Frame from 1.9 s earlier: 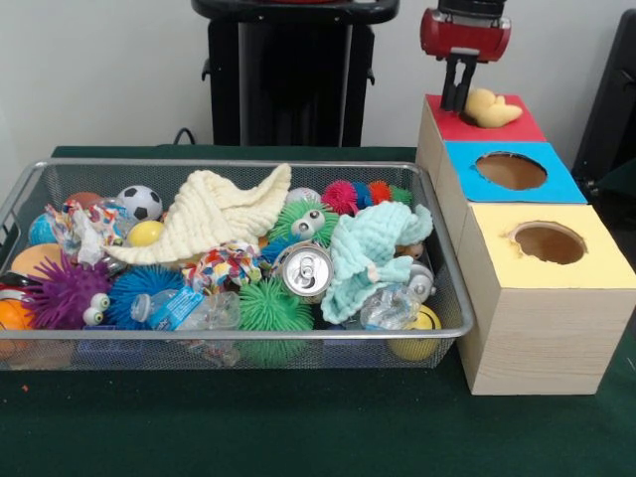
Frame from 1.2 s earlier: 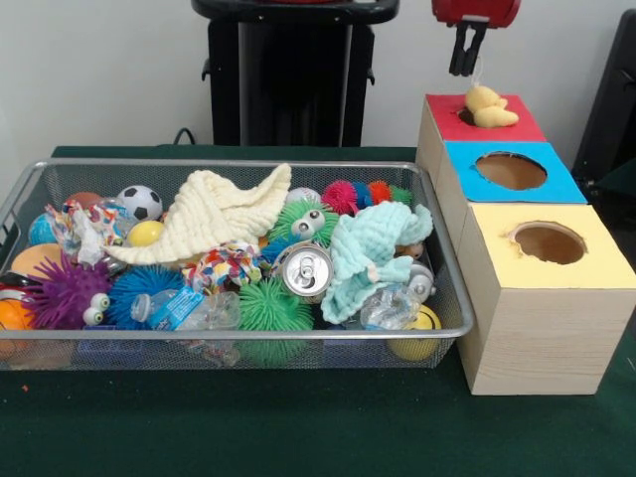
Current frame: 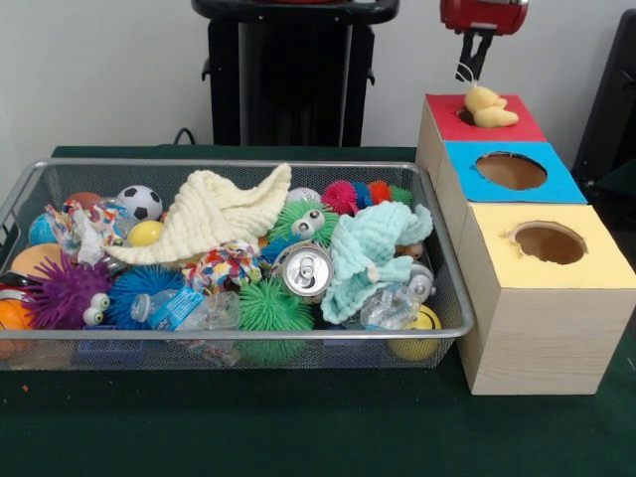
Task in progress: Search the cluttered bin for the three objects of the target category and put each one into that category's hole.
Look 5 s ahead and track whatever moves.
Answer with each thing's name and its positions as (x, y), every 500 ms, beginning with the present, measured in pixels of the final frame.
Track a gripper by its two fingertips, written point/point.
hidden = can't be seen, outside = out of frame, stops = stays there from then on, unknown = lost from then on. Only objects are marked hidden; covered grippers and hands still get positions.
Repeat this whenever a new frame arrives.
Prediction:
gripper: (466, 81)/(466, 81) (471, 80)/(471, 80) (467, 82)/(467, 82) (475, 81)/(475, 81) (493, 79)/(493, 79) (503, 82)/(503, 82) (484, 109)/(484, 109) (478, 131)/(478, 131) (479, 131)/(479, 131) (492, 119)/(492, 119) (495, 108)/(495, 108)

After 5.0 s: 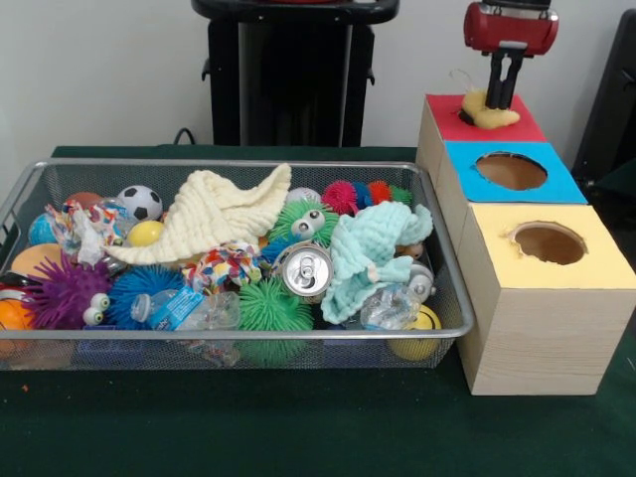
yellow plush duck: (488, 110) (481, 110) (476, 113) (476, 114) (477, 114) (477, 114) (478, 115) (478, 120) (480, 121) (483, 114) hidden
gripper: (495, 108)/(495, 108) (481, 106)/(481, 106) (462, 115)/(462, 115) (463, 124)/(463, 124) (464, 124)/(464, 124) (468, 124)/(468, 124) (479, 131)/(479, 131) (479, 142)/(479, 142) (481, 140)/(481, 140) (493, 101)/(493, 101) (486, 65)/(486, 65)

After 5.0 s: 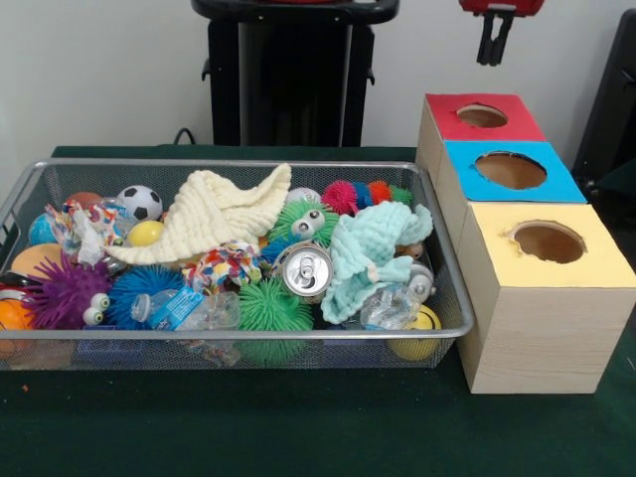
gripper: (486, 65)/(486, 65) (480, 54)/(480, 54) (443, 52)/(443, 52) (390, 64)/(390, 64) (398, 77)/(398, 77) (429, 88)/(414, 87) (443, 99)/(402, 95) (416, 106)/(375, 102) (391, 149)/(350, 145) (384, 198)/(346, 196) (359, 252)/(324, 252)

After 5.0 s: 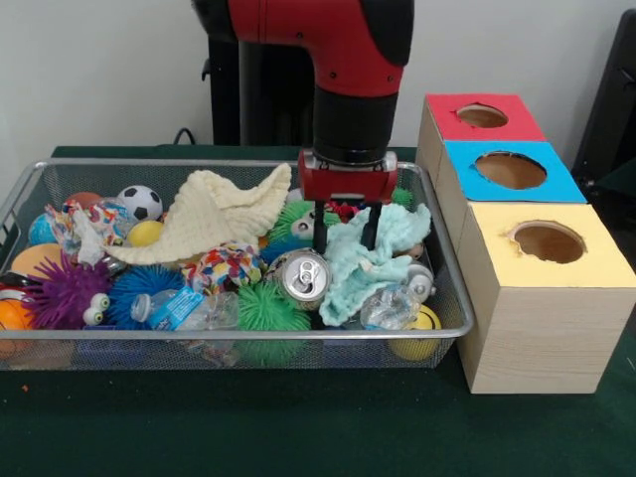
mint green cloth: (368, 258) (370, 258) (370, 258) (365, 257) (328, 247) (236, 217) (145, 223) (141, 231) (148, 235) (151, 236) (173, 244)
crushed silver can: (300, 278) (300, 278) (301, 272) (294, 270) (262, 264) (246, 274) (252, 266) stops
pale yellow cloth: (209, 219) (209, 219) (209, 219) (208, 219) (206, 219) (200, 218) (194, 217) stops
gripper: (359, 252)/(324, 252) (351, 281)/(319, 282) (336, 289)/(335, 289) (336, 288)/(335, 288) (280, 251)/(279, 251) (190, 209)/(189, 209) (117, 208)/(116, 208) (130, 233)/(116, 234) (155, 240)/(118, 243) (162, 241)/(125, 245) (212, 218)/(171, 222)

